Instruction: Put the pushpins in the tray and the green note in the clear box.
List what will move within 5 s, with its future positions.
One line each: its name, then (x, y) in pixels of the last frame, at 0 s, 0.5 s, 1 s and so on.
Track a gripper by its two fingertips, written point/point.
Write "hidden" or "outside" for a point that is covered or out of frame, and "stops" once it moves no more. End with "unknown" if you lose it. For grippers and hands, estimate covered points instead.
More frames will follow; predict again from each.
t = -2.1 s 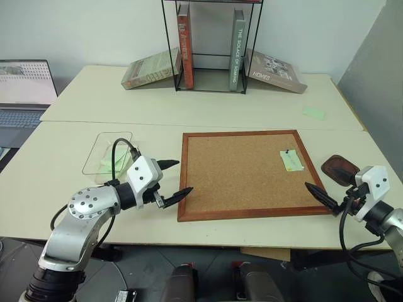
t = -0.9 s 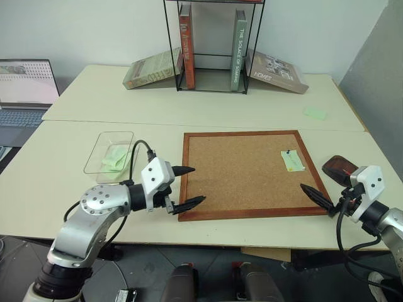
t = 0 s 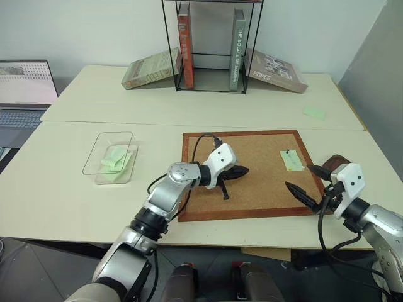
black pushpin: (287, 151) (287, 151) (287, 151) (288, 149) (288, 145) (295, 140) hidden hidden hidden (350, 177) (350, 177)
left gripper: (248, 169)/(249, 170) (250, 174)/(251, 176) (251, 176)/(251, 178) stops
right gripper: (285, 182)/(307, 165) (283, 170)/(300, 158) (284, 155)/(294, 151) (286, 148)/(291, 147) (286, 144)/(290, 143) (302, 146)/(304, 145) (322, 161)/(324, 160) (333, 171)/(339, 169) (316, 169)/(325, 167) (297, 168)/(310, 165) (300, 168)/(303, 167)

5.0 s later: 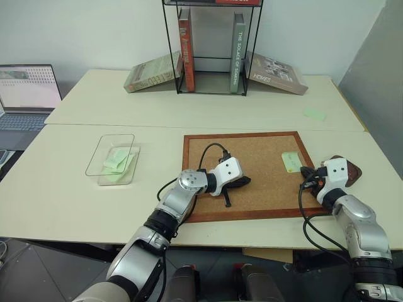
white pushpin: (302, 167) (300, 161) hidden hidden hidden hidden (346, 172) (346, 172) (346, 172) hidden hidden
right gripper: (300, 168)/(303, 167) (300, 161)/(302, 160) (327, 156)/(329, 155) (337, 170)/(340, 168) (328, 169)/(341, 165) (304, 162)/(326, 157) (286, 171)/(302, 166) (288, 167)/(295, 164) (291, 162)/(293, 161) (305, 150)/(307, 148) (335, 171)/(337, 169)

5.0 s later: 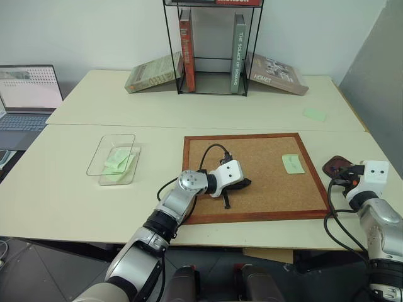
green note: (293, 164) (293, 164) (293, 164) (292, 164) (292, 164) (291, 163) (288, 161) (280, 153) (260, 149) (245, 145) (244, 145)
left gripper: (251, 181)/(252, 182) (251, 181)/(252, 182) (251, 181)/(252, 182) (243, 168)/(245, 172) (233, 152)/(236, 159) (231, 151)/(237, 164) (229, 149)/(238, 165) (229, 138)/(243, 157) (237, 137)/(253, 151) (245, 143)/(259, 151) (249, 149)/(251, 151)
right gripper: (335, 171)/(337, 169) (332, 163)/(346, 164) (329, 153)/(356, 157) (306, 155)/(331, 150) (284, 159)/(305, 147) (285, 158)/(297, 150) (287, 155)/(290, 152) (284, 145)/(286, 143) (265, 140)/(267, 138) (250, 139)/(251, 137) (250, 139)/(252, 136)

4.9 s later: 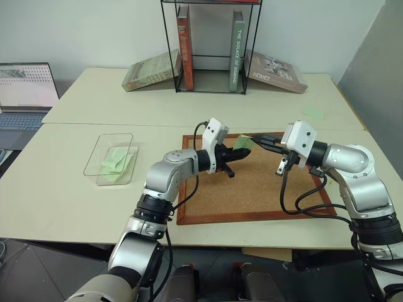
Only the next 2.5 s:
green note: (244, 145) (244, 144) (211, 133) (123, 137) (111, 160) (115, 158)
left gripper: (249, 149)/(251, 151) (250, 150)/(252, 152) (219, 138)/(220, 139) (128, 142)/(130, 143) (108, 159)/(110, 160) (94, 152)/(115, 159)
right gripper: (250, 138)/(252, 137) (248, 143)/(251, 134) (244, 162)/(254, 130) (218, 180)/(224, 147) (215, 182)/(221, 149) (215, 182)/(220, 149)

